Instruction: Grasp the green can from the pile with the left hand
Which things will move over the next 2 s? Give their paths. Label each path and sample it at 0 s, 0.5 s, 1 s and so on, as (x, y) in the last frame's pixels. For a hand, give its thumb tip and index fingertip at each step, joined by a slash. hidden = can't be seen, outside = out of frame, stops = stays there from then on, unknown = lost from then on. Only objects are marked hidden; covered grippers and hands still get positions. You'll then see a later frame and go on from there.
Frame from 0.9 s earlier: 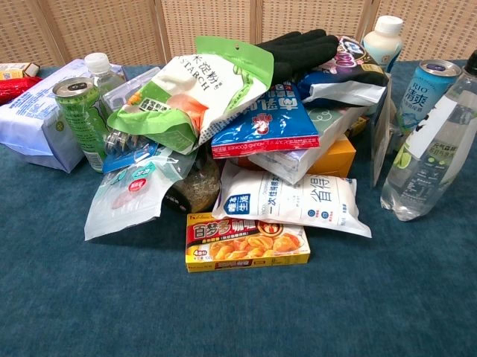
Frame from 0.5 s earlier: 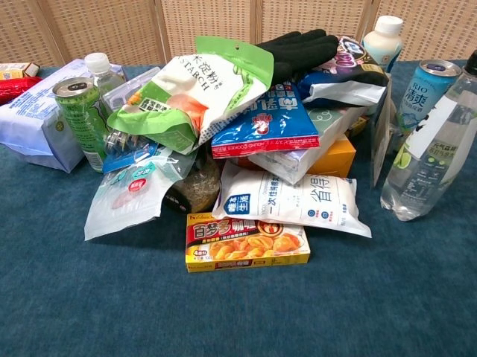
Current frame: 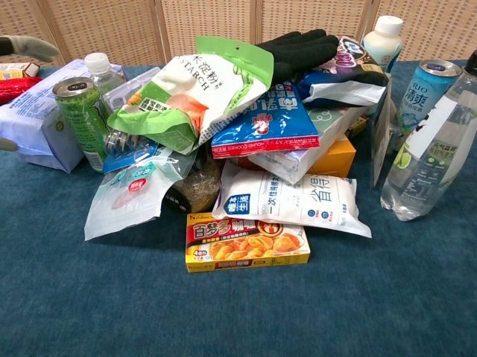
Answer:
green drink can: (87, 124) (87, 124) (81, 130) (71, 117) (63, 92)
metal item in blue packaging: (129, 150) (129, 150) (128, 154) (125, 158) (122, 160)
clear plastic case: (136, 94) (136, 94) (129, 101) (128, 102) (132, 98)
left robot hand: (16, 147)/(58, 54) (57, 152)/(95, 65) (76, 144)/(89, 92) (84, 118)/(78, 88) (78, 89)/(66, 57)

